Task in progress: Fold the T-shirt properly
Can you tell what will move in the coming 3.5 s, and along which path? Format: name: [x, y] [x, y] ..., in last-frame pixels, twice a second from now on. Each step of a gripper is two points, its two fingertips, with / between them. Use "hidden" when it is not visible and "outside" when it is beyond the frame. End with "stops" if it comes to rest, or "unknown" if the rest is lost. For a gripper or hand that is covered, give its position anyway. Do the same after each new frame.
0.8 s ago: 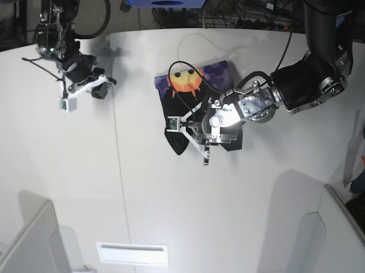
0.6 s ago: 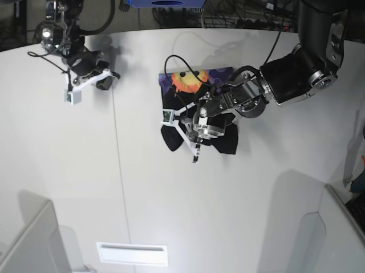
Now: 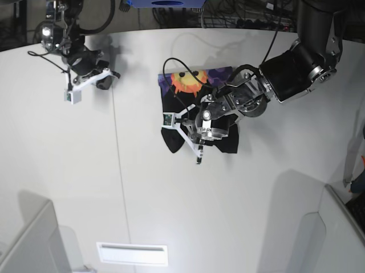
black T-shirt with sun print: [198, 109] [198, 106] [197, 102] [192, 99] [185, 97] [185, 96] stops
robot's left gripper: [197, 128]/[198, 122] [186, 147]/[192, 120] [223, 185]/[222, 182] [230, 95]/[230, 95] [207, 74]/[207, 74] [204, 71]/[204, 71] [239, 95]/[239, 95] outside
robot's right gripper: [105, 91]/[105, 91] [111, 90]/[111, 90] [117, 103]/[116, 103] [186, 89]/[186, 89] [176, 75]/[176, 75] [174, 75]/[174, 75] [152, 84]/[152, 84] [86, 7]/[86, 7]

